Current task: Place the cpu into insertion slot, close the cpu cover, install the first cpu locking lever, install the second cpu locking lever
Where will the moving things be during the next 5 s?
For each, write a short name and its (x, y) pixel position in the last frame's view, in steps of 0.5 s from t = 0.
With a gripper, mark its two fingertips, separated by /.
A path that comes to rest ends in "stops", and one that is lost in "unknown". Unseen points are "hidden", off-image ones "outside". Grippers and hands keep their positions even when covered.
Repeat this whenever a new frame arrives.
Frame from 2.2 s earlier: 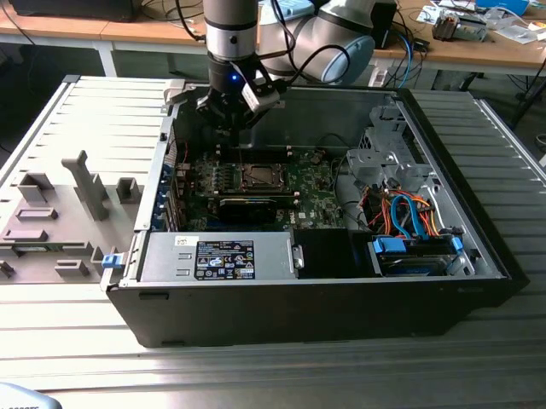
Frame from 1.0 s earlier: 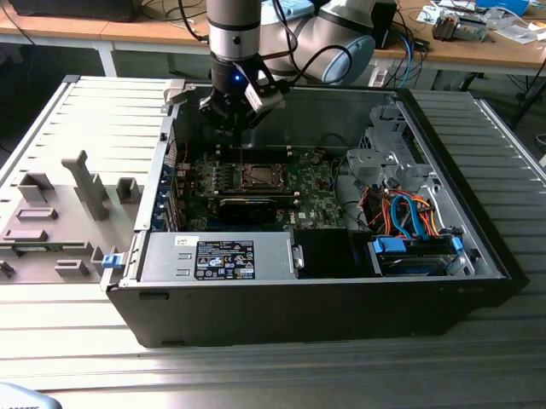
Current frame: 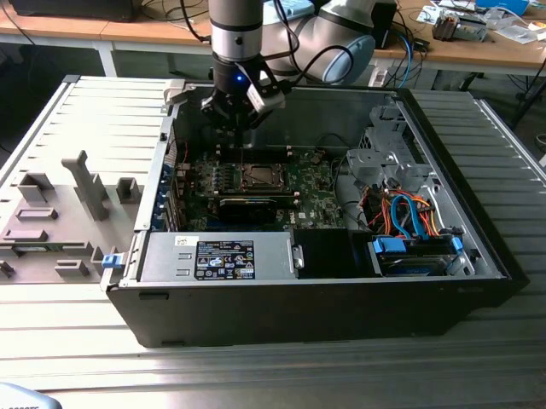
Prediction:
metal CPU locking lever: (242, 151) (242, 151) (251, 153) (258, 155) stops

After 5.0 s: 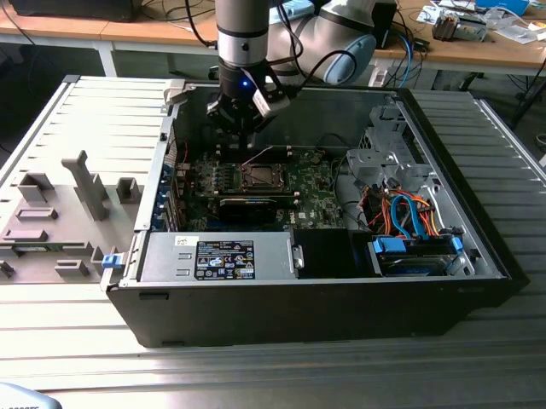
gripper: (244, 151)/(244, 151) (244, 151)/(244, 151) (244, 151)/(244, 151) (244, 152)/(244, 152) (244, 153)/(244, 153) (244, 154)/(244, 154) (245, 155)/(244, 155) (246, 156)/(246, 156) (249, 158)/(248, 158) (250, 159)/(250, 159) (253, 160)/(252, 160)

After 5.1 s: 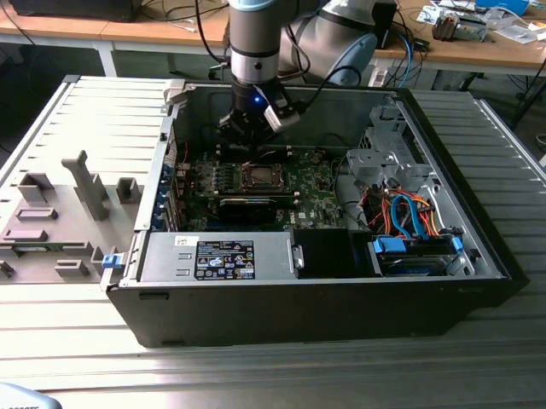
gripper: (253, 161)/(253, 161) (257, 162)/(257, 162) (260, 164)/(260, 164) (268, 166)/(268, 166) (270, 166)/(269, 166) (270, 165)/(270, 165) (270, 161)/(270, 161) (271, 163)/(270, 163) (271, 169)/(271, 169) (272, 174)/(271, 174) (272, 174)/(271, 174)

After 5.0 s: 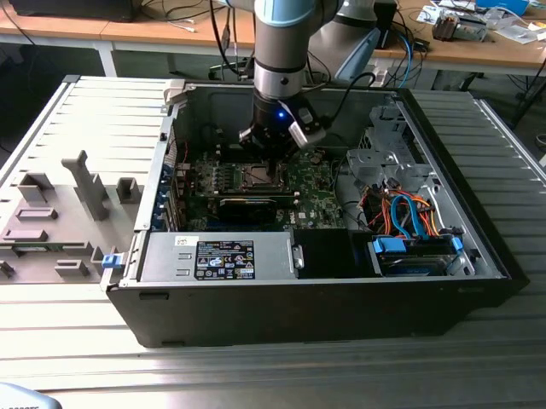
gripper: (272, 174)/(271, 174) (272, 171)/(272, 171) (272, 170)/(272, 170) (272, 168)/(272, 168) (272, 167)/(272, 167) (273, 165)/(272, 165) (273, 161)/(273, 161) stops

